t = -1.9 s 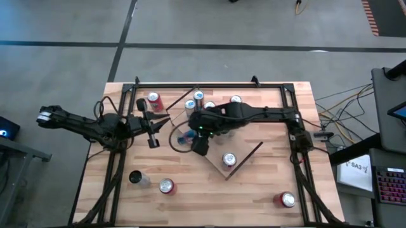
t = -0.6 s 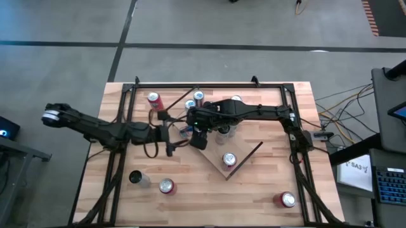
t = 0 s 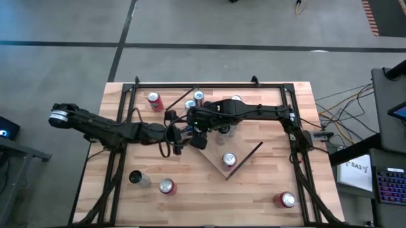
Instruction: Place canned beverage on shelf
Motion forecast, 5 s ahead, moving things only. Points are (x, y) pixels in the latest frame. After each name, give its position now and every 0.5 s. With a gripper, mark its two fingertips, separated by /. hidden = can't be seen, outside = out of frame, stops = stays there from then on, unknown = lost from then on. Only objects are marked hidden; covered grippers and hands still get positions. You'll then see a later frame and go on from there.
slim silver and blue can: (190, 130) (190, 130) (190, 130) (189, 129) (175, 134) (171, 135) (172, 131) (172, 128) (176, 124) (180, 122) (181, 123)
robot's left gripper: (192, 122)/(194, 137) (192, 123)/(193, 132) (192, 122)/(193, 132) (191, 123)/(192, 133) (179, 127)/(180, 138) (177, 129)/(177, 140) (176, 124)/(177, 136) (176, 121)/(178, 136) (168, 117)/(171, 132) (158, 114)/(161, 129) (156, 113)/(159, 128)
robot's right gripper: (194, 133)/(198, 123) (194, 133)/(198, 123) (193, 135)/(198, 120) (194, 128)/(198, 112) (182, 144)/(183, 123) (170, 143)/(174, 123) (166, 135)/(171, 118) (167, 129)/(170, 119) (170, 124)/(175, 114) (175, 123)/(180, 115) (174, 122)/(179, 114)

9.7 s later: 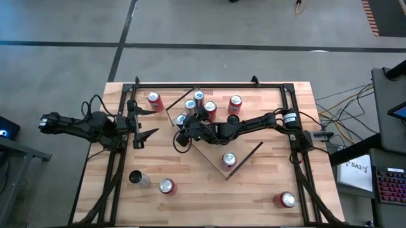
robot's right gripper: (178, 123)/(183, 116) (177, 122)/(185, 114) (178, 122)/(185, 113) (178, 119)/(186, 111) (181, 123)/(187, 115) (191, 127)/(192, 127) (191, 128)/(191, 127) (191, 124)/(191, 124) (188, 128)/(189, 127) (188, 122)/(188, 122) (187, 125)/(187, 124)

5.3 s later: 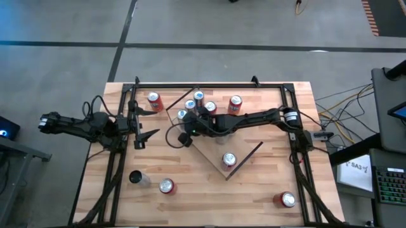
robot's left gripper: (158, 113)/(160, 129) (158, 113)/(160, 129) (158, 113)/(160, 129) (168, 124)/(169, 137) (176, 127)/(176, 128) (177, 122)/(177, 122) (173, 113)/(173, 113) stops
robot's right gripper: (185, 123)/(185, 123) (183, 120)/(183, 120) (188, 118)/(188, 118) (188, 115)/(189, 115) (189, 114)/(189, 114) (189, 110)/(190, 110) (183, 113)/(183, 113) stops

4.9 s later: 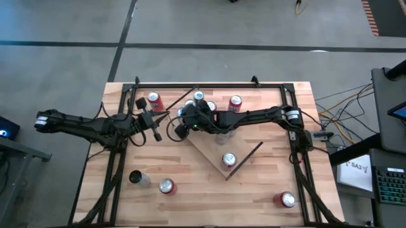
robot's left gripper: (170, 112)/(170, 112) (170, 112)/(170, 112) (170, 114)/(170, 114) (171, 113)/(171, 113) (171, 113)/(171, 113) (171, 113)/(171, 113) (171, 113)/(171, 113) (171, 113)/(171, 113) (171, 113)/(171, 113) (178, 124)/(178, 124) (180, 119)/(180, 119)
robot's right gripper: (181, 114)/(182, 114) (182, 114)/(183, 114) (180, 119)/(180, 119) (181, 117)/(181, 117) (181, 117)/(181, 117) (181, 119)/(181, 119) (189, 121)/(190, 121) (188, 119)/(188, 119) (186, 116)/(186, 116) (188, 112)/(188, 112) (186, 111)/(186, 111)

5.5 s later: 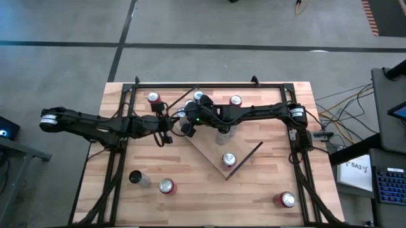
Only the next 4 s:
robot's left gripper: (179, 118)/(179, 118) (179, 118)/(179, 118) (176, 117)/(176, 117) (176, 117)/(176, 117) (176, 112)/(176, 112) (179, 129)/(179, 129) (184, 146)/(184, 146) (193, 163)/(193, 163) (208, 174)/(208, 174)
robot's right gripper: (186, 113)/(186, 113) (184, 110)/(184, 110) (188, 112)/(188, 112) (196, 129)/(196, 129) (224, 159)/(224, 159) (240, 184)/(240, 184) (248, 194)/(248, 193) (248, 188)/(248, 188) (274, 197)/(274, 197)

